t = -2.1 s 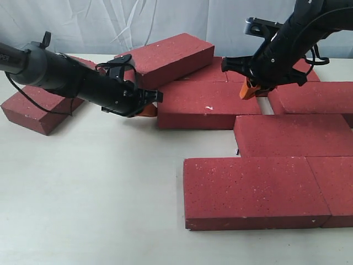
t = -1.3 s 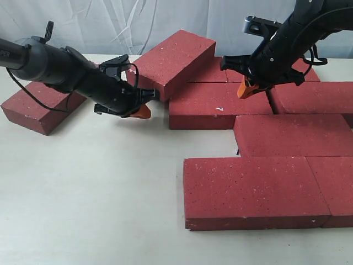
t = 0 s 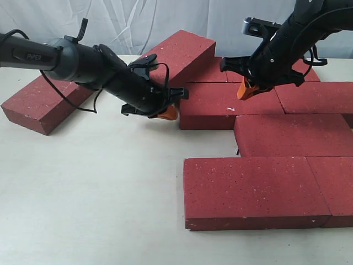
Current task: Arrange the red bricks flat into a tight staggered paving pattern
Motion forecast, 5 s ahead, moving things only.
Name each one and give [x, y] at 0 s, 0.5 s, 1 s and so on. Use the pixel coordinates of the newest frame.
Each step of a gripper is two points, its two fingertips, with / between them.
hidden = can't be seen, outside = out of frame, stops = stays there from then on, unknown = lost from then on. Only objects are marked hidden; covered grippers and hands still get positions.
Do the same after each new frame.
speckled red brick: [55, 94] [55, 94] [55, 94] [55, 94] [55, 94] [55, 94] [54, 96] [55, 102] [64, 119] [82, 141] [84, 150]
robot's left gripper: [177, 116]/[177, 116] [167, 122]/[167, 122] [128, 126]/[129, 127] [73, 89]/[73, 89] [47, 86]/[48, 86] [43, 79]/[43, 79] [46, 92]/[47, 92] [47, 102]/[47, 102] [52, 118]/[52, 118] [69, 145]/[69, 145] [70, 111]/[70, 111]
robot's right gripper: [239, 98]/[239, 98] [237, 94]/[237, 94] [246, 114]/[246, 114] [238, 109]/[238, 109] [238, 109]/[238, 109] [238, 108]/[238, 108] [238, 108]/[238, 108] [236, 109]/[236, 109] [226, 108]/[226, 108] [223, 102]/[223, 102] [224, 97]/[224, 97]

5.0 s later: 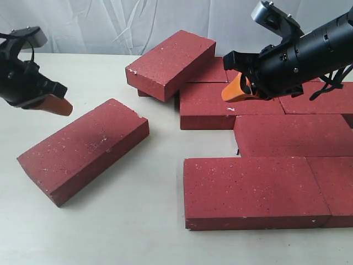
speckled red brick: [84, 150] [84, 150] [84, 150] [85, 150] [90, 150] [93, 147] [99, 149] [105, 152] [118, 158] stops
robot's left gripper: [70, 111]/[70, 111] [65, 96]/[65, 96] [83, 100]/[83, 100] [101, 116]/[101, 116] [132, 127]/[132, 127] [126, 115]/[127, 115] [125, 123]/[126, 123] [135, 129]/[135, 130] [152, 143]/[152, 143] [151, 125]/[151, 125] [87, 76]/[88, 76]
robot's right gripper: [224, 97]/[224, 97] [224, 98]/[224, 98] [237, 93]/[237, 93] stops

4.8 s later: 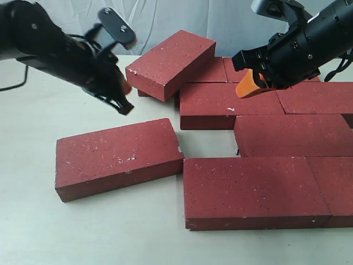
speckled red brick: [119, 159] [119, 159] [123, 156] [128, 152] [133, 149] [135, 148] [138, 148] [140, 147] [153, 145] [163, 144] [170, 144]
robot's left gripper: [131, 91]/[131, 92] [30, 98]/[30, 98] [38, 156]/[38, 156] [60, 149]/[61, 149] [73, 133]/[73, 133] [57, 126]/[57, 126] [59, 140]/[59, 140] [81, 148]/[81, 148] [94, 144]/[94, 144] [109, 136]/[109, 136] [105, 136]/[105, 136]

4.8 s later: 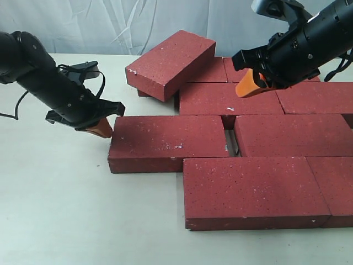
speckled red brick: [169, 144] [173, 144] [175, 145] [177, 145] [181, 144] [183, 144] stops
robot's left gripper: [110, 135]/[110, 135] [95, 136]/[96, 136] [113, 142]/[113, 142] [120, 141]/[120, 141] [109, 137]/[110, 137] [126, 136]/[126, 136] [116, 134]/[116, 134] [126, 137]/[127, 137] [104, 129]/[104, 129] [75, 64]/[76, 64] outside
robot's right gripper: [238, 93]/[238, 93] [238, 93]/[238, 93] [238, 93]/[238, 93] [238, 93]/[238, 93] [238, 93]/[238, 93] [238, 94]/[238, 94] [238, 94]/[238, 94] [238, 94]/[238, 94] [238, 94]/[238, 94] [238, 92]/[238, 92] [222, 72]/[222, 72]

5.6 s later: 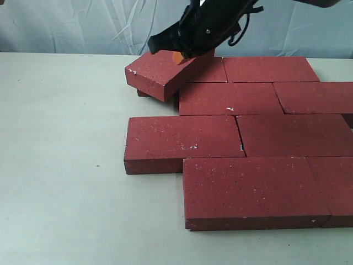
red brick: [171, 65] [171, 65] [171, 65] [171, 65] [170, 66] [170, 66] [170, 66] [170, 66] [170, 65] [168, 63] [163, 70]
robot's left gripper: outside outside outside outside [6, 2]/[6, 2] [68, 72]/[68, 72] [109, 79]/[109, 79] [129, 81]/[129, 81] [132, 83]/[132, 83] [127, 74]/[127, 73] [109, 79]/[109, 79]
robot's right gripper: [176, 62]/[176, 62] [164, 60]/[164, 60] [151, 77]/[151, 77] [113, 92]/[113, 92] [189, 49]/[189, 49] [243, 29]/[243, 29] [229, 30]/[229, 30] [220, 38]/[220, 38] [219, 41]/[219, 41] [213, 53]/[213, 53] [208, 51]/[208, 51]

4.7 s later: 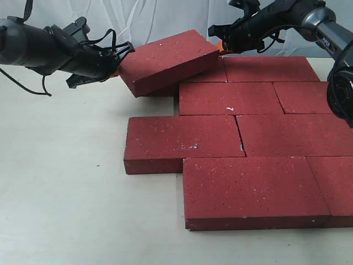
red brick: [167, 62] [161, 75] [161, 75] [161, 75] [157, 73] [150, 70] [124, 77] [98, 89] [90, 106] [88, 110] [88, 110]
robot's left gripper: [120, 71]/[120, 71] [100, 76]/[100, 76] [62, 74]/[62, 74] [51, 80]/[52, 80] [109, 82]/[109, 82] [102, 83]/[103, 83] [67, 78]/[67, 78] [42, 90]/[43, 90] [19, 102]/[19, 101] [18, 105]/[18, 105] [15, 111]/[15, 111]
robot's right gripper: [213, 53]/[213, 53] [206, 49]/[206, 49] [186, 42]/[186, 42] [218, 43]/[218, 43] [211, 57]/[211, 57] [200, 57]/[200, 57] [168, 62]/[168, 62] [148, 90]/[148, 90] [155, 102]/[155, 102] [179, 62]/[179, 62] [227, 60]/[227, 60]

